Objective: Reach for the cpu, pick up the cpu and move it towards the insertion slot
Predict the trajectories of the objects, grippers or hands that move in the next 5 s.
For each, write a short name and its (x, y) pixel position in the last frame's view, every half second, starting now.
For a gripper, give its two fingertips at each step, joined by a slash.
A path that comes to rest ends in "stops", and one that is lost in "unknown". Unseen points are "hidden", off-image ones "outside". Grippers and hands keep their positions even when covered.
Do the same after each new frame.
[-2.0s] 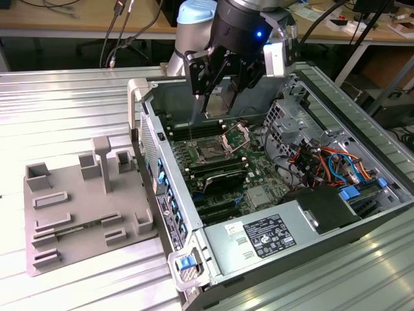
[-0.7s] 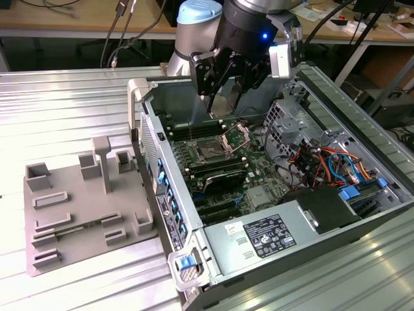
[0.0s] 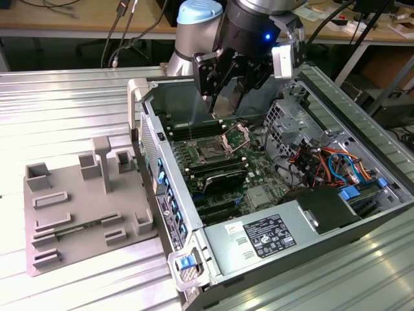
square silver CPU: (223, 107) (226, 107) (227, 108) (229, 108) (231, 108) (234, 109) (238, 110) (241, 110) (243, 111) (245, 112) (247, 112)
gripper: (232, 105)/(210, 109) (234, 106)/(212, 109) (236, 106)/(214, 109) (238, 106)/(216, 109) (239, 107)/(218, 110) (242, 107)/(222, 110) (245, 108)/(225, 111) (248, 109)/(227, 112) (250, 109)/(230, 113) (252, 110)/(232, 113) (254, 110)/(235, 114)

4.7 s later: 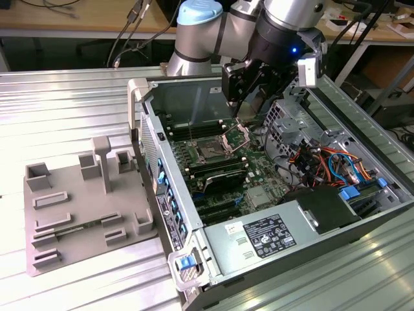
square silver CPU: (246, 112) (248, 113) (254, 114) (260, 115) (261, 115) stops
gripper: (253, 110)/(233, 113) (255, 111)/(235, 114) (257, 111)/(238, 114) (265, 112)/(247, 115) (266, 113)/(248, 116) stops

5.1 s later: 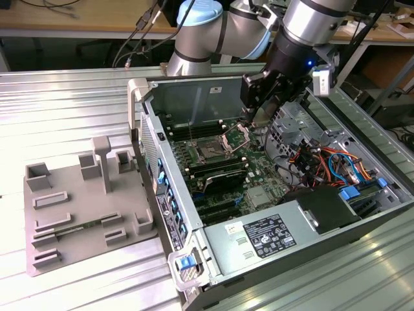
square silver CPU: (261, 118) (260, 118) (260, 119) (259, 120) (259, 120) (258, 121) (257, 121) (256, 122) stops
gripper: (267, 115)/(249, 118) (267, 116)/(249, 119) (266, 116)/(249, 120) (266, 117)/(248, 121) (266, 118)/(248, 121) (265, 118)/(247, 121) (263, 117)/(246, 120) (262, 118)/(245, 121) (262, 119)/(244, 122) stops

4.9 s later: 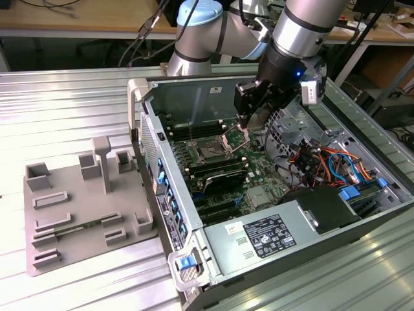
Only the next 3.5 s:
square silver CPU: (254, 123) (253, 124) (252, 124) (251, 122) (250, 121) (249, 118) stops
gripper: (261, 121)/(243, 124) (260, 122)/(243, 125) (259, 123)/(242, 126) (257, 120)/(240, 123) (256, 118)/(239, 121) (255, 117)/(238, 120) stops

